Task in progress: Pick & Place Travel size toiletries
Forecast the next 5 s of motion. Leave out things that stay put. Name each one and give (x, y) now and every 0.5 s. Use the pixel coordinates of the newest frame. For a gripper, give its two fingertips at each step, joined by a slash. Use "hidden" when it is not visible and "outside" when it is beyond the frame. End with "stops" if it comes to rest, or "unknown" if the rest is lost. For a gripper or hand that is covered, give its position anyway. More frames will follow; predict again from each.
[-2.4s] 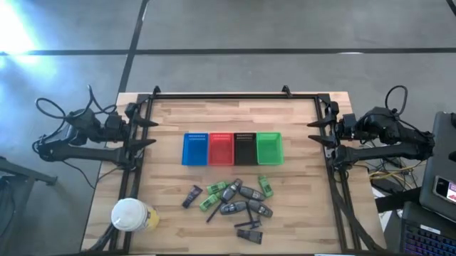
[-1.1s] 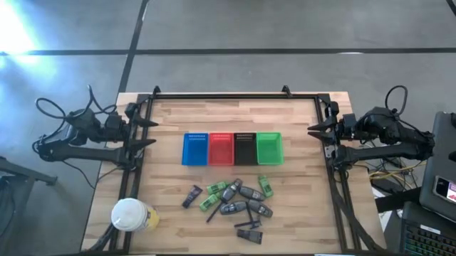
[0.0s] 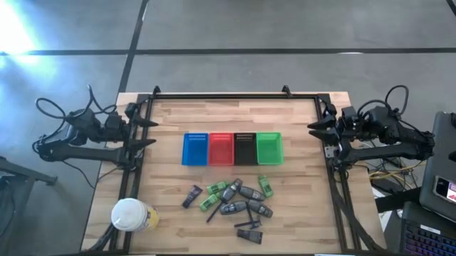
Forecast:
small green bottle: (265, 186) (265, 186) (265, 186) (265, 186) (265, 186) (266, 187) (268, 187) (270, 187) hidden (249, 147) (247, 148)
robot's right gripper: (307, 132)/(306, 127) (308, 134)/(305, 129) (278, 143)/(277, 140) (269, 162)/(275, 161) (268, 177)/(279, 174) (262, 185)/(273, 181) (264, 188)/(274, 183) (267, 191)/(274, 188) (262, 183)/(267, 181) (242, 149)/(248, 149) (241, 146)/(252, 144)

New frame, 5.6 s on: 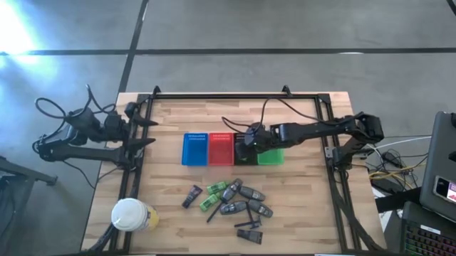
small green bottle: (209, 202) (209, 202) (209, 202) (209, 202) (209, 202) (209, 202) (212, 200) (213, 199) (215, 195) (220, 185) (224, 176)
robot's left gripper: (170, 128)/(168, 143) (168, 122)/(163, 133) (184, 144)/(186, 152) (187, 174)/(190, 183) (195, 207)/(197, 220) (202, 206)/(206, 219) (203, 198)/(208, 210) (206, 198)/(210, 210) (205, 199)/(208, 208) (204, 194)/(206, 200) (219, 170)/(220, 178)
robot's right gripper: (239, 150)/(252, 146) (241, 151)/(253, 146) (248, 153)/(260, 147) (261, 163)/(273, 155) (270, 167)/(279, 155) (272, 169)/(282, 156) (270, 166)/(281, 154) (269, 164)/(280, 152) (269, 164)/(280, 152) (263, 171)/(272, 160) (242, 168)/(249, 160)

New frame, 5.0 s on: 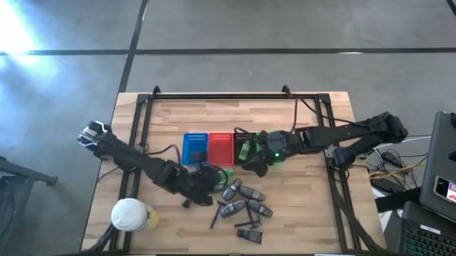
small green bottle: (224, 176) (235, 165) (237, 163) (237, 163) (237, 162) (245, 151) hidden hidden (241, 149) stops
robot's left gripper: (219, 170)/(220, 178) (231, 160)/(232, 167) (233, 160)/(234, 168) (233, 160)/(234, 168) (233, 159)/(234, 168) (214, 156)/(218, 170) (205, 168)/(210, 181) (203, 169)/(208, 183) (210, 177)/(211, 192) (211, 180)/(213, 193) (213, 182)/(216, 195)
robot's right gripper: (242, 168)/(249, 160) (237, 169)/(243, 162) (236, 168)/(241, 163) (233, 167)/(238, 164) (235, 166)/(237, 164) (246, 155)/(249, 153) (243, 145)/(247, 142) (239, 147)/(246, 142) (250, 155)/(257, 146) (266, 149)/(275, 142) (268, 150)/(278, 143)

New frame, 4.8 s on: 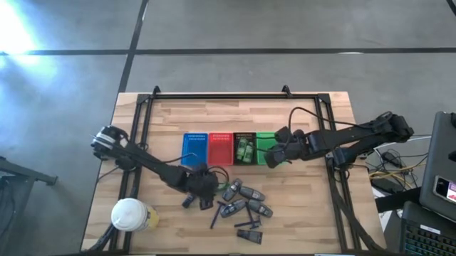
small green bottle: (219, 188) (219, 187) (224, 175) (234, 163) (237, 160) (237, 159) (238, 156) (241, 151) (248, 142) hidden hidden
robot's left gripper: (213, 181)/(216, 194) (213, 184)/(215, 193) (217, 174)/(218, 181) (230, 160)/(232, 167) (236, 157)/(238, 164) (235, 156)/(237, 163) (235, 156)/(237, 164) (230, 153)/(233, 165) (214, 156)/(218, 168) (199, 149)/(205, 161) (194, 156)/(198, 168)
robot's right gripper: (268, 150)/(278, 143) (267, 154)/(276, 146) (254, 159)/(261, 154) (240, 159)/(247, 155) (238, 160)/(245, 156) (240, 160)/(244, 158) (240, 159)/(243, 157) (243, 152)/(245, 151) (252, 141)/(256, 139) (246, 144)/(251, 140) (245, 149)/(254, 141)

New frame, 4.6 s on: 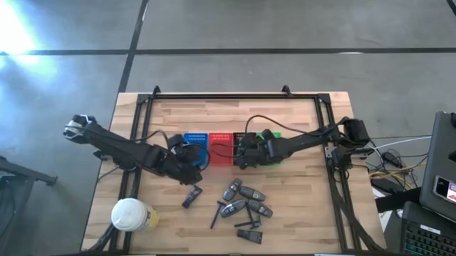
robot's left gripper: (196, 148)/(203, 160) (193, 159)/(197, 171) (188, 166)/(193, 177) (190, 167)/(195, 178) (190, 167)/(195, 178) (190, 166)/(195, 177) (186, 174)/(193, 185) (182, 197)/(190, 209) (184, 198)/(192, 209) (198, 194)/(201, 198) (217, 154)/(221, 155)
robot's right gripper: (244, 146)/(249, 141) (244, 150)/(254, 141) (253, 163)/(263, 152) (253, 164)/(259, 157) (251, 163)/(254, 160) (250, 156)/(252, 154) (247, 158)/(252, 152) (253, 158)/(262, 147) (255, 162)/(264, 151) (259, 154)/(267, 145) (270, 146)/(280, 140)

